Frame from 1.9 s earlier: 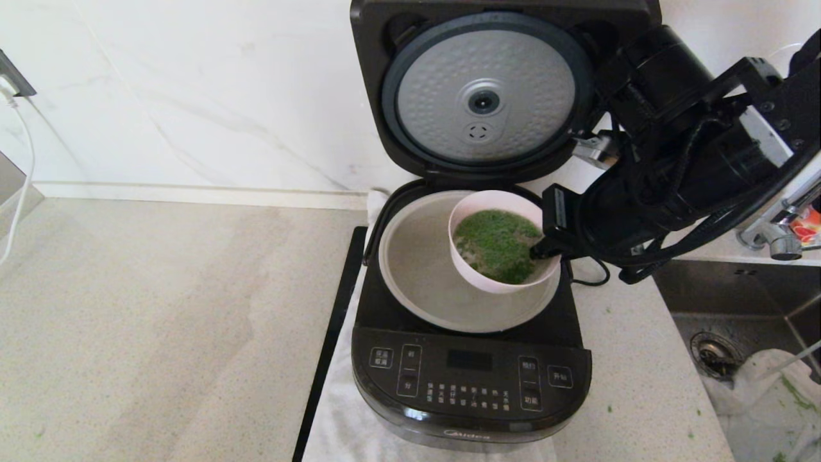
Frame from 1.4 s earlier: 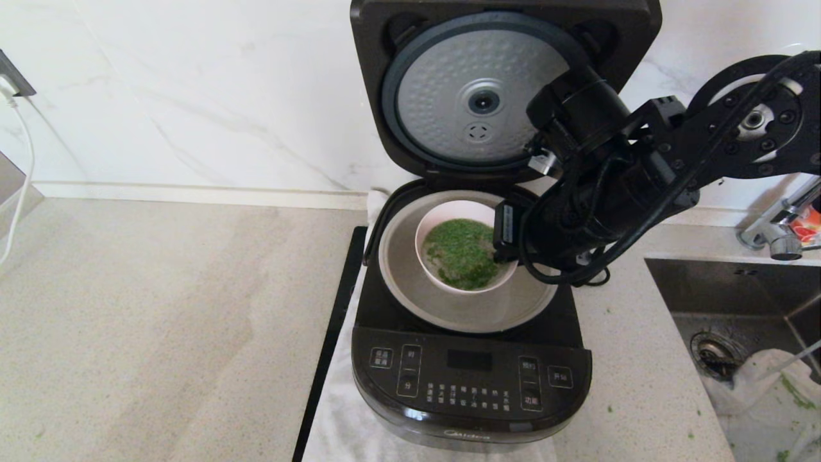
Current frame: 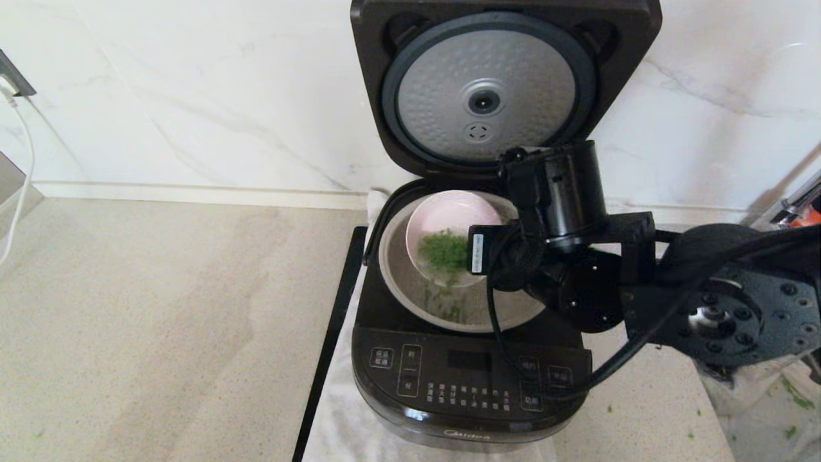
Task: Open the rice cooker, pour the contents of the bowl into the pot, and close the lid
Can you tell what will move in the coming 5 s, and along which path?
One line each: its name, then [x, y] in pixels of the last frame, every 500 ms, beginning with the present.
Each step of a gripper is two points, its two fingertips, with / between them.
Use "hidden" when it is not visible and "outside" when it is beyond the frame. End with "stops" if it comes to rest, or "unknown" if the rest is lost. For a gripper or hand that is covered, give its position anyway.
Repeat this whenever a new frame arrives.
pink bowl: [455, 237] [473, 193] [474, 178] [467, 171] [466, 172] [469, 185] [550, 203] [697, 224] [773, 268] [820, 298] hidden
robot's right gripper: [491, 235]/[493, 235] [511, 185]/[513, 185] [520, 163]/[522, 163] [511, 169]/[513, 169] [497, 155]/[500, 155] [498, 162]/[500, 162] [569, 226]/[571, 226] [721, 246]/[723, 247] outside outside outside

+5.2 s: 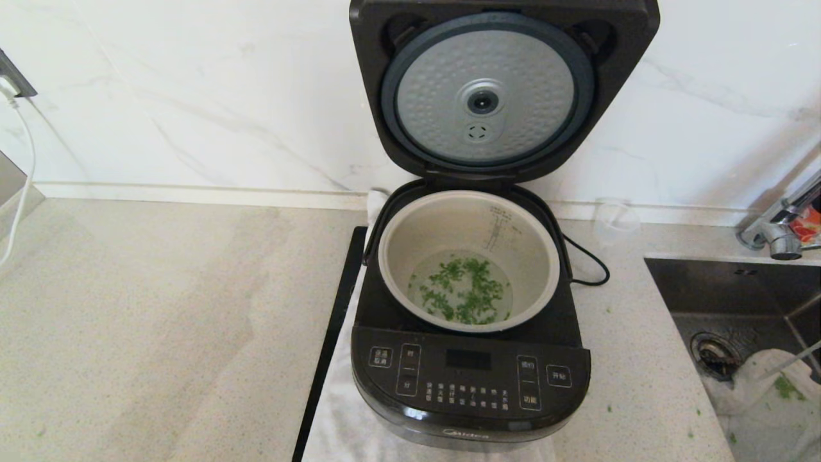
pink bowl: hidden hidden hidden hidden hidden [816, 304] [746, 285] [668, 260] [588, 234] [512, 209] [484, 202]
robot's right gripper: outside outside outside outside outside outside [767, 313]/[768, 315] [693, 269]/[695, 271] [617, 238]/[619, 239] [539, 230]/[541, 231] [508, 229]/[510, 229]

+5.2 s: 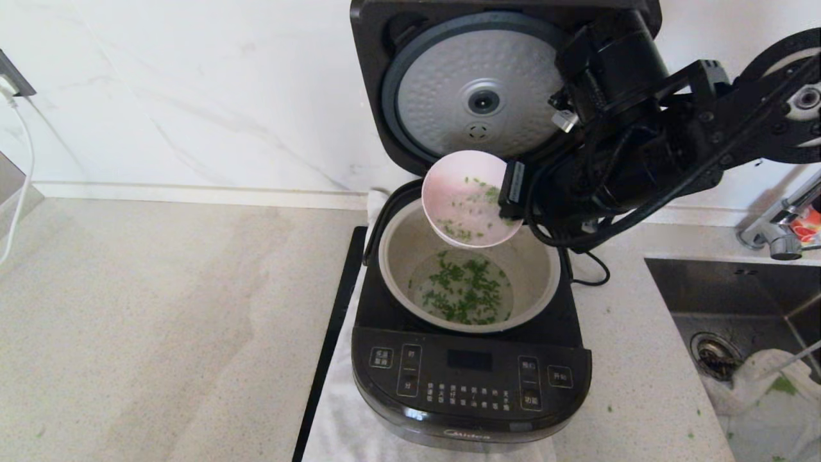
pink bowl: [472, 199] [471, 183] [464, 181] [464, 170] [471, 152] [473, 142] [470, 156] [529, 158] hidden hidden hidden
robot's right gripper: [502, 218]/[504, 219] [500, 202]/[502, 202] [496, 190]/[497, 191] [496, 166]/[498, 166] [519, 130]/[521, 131] [512, 129]/[515, 129] [501, 156]/[503, 156] [568, 178]/[570, 179] [755, 236]/[757, 237] outside outside

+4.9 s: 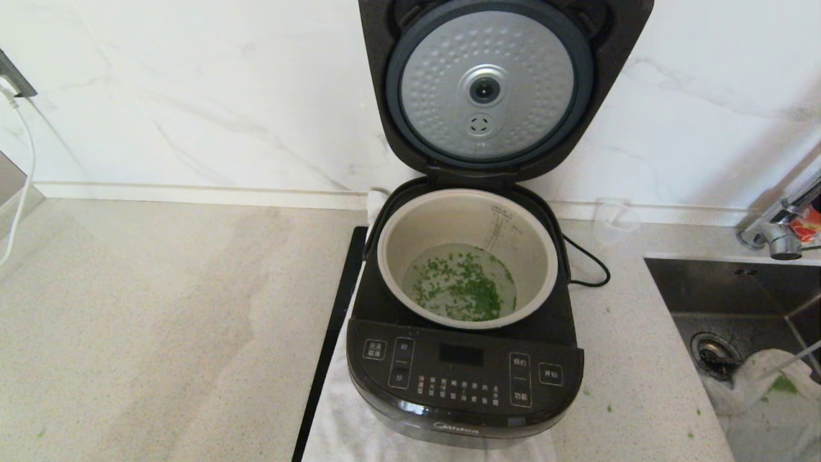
pink bowl: hidden hidden hidden hidden [820, 290] [778, 260] [698, 245] [608, 234] [553, 220] [501, 206] [457, 194]
robot's right gripper: outside outside outside outside outside [810, 288]/[811, 290] [719, 266]/[720, 268] [634, 251]/[636, 252] [528, 244]/[530, 245] [486, 221]/[487, 221] [490, 205]/[492, 206]

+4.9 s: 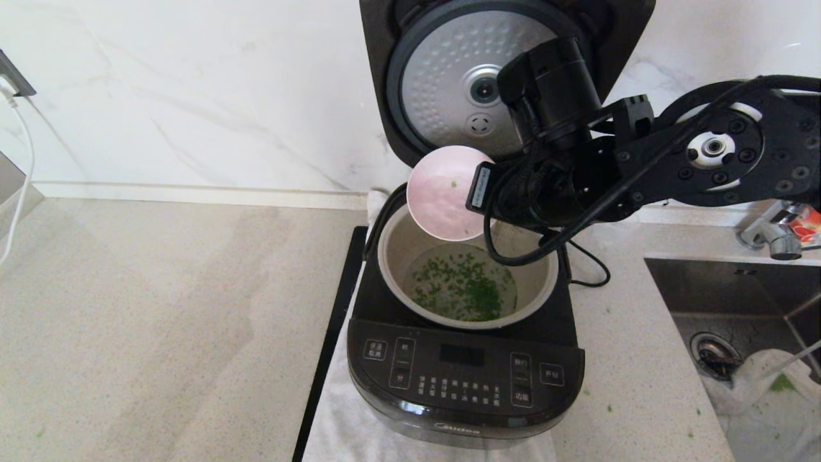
pink bowl: [455, 194] [463, 191] [458, 175] [446, 145] [436, 142] [436, 142] [470, 121] [517, 106] [626, 193] [747, 289] [716, 364]
robot's right gripper: [488, 206]/[490, 206] [496, 199]/[498, 200] [492, 174]/[493, 174] [487, 135]/[490, 135] [474, 137]/[476, 137] [475, 135]/[477, 135] [500, 119]/[503, 118] [560, 90]/[563, 90] [662, 185]/[665, 185] [780, 295]/[783, 296] [743, 386]/[745, 387]

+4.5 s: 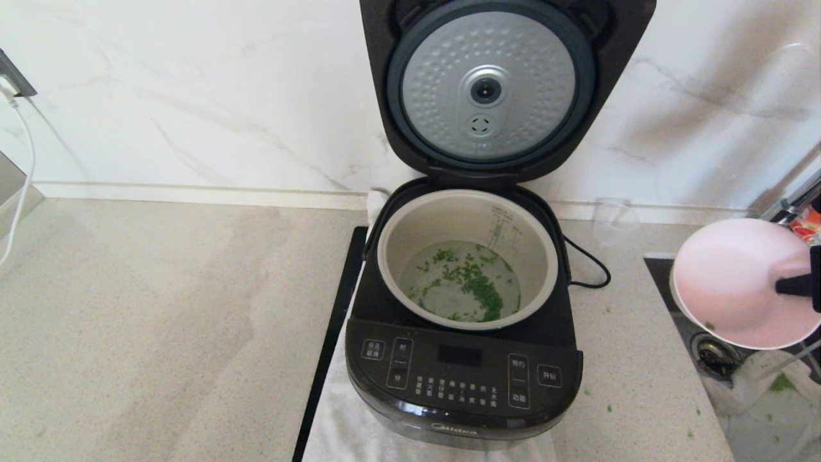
pink bowl: [749, 284] [718, 359] [693, 388] [674, 387] [658, 384] stops
robot's right gripper: [774, 288]/[777, 289] [746, 384]/[748, 384] [714, 406]/[716, 407] [696, 416]/[697, 417] [670, 393]/[687, 402] [676, 352]/[720, 377] [771, 321]/[773, 322] [820, 314]/outside outside outside outside

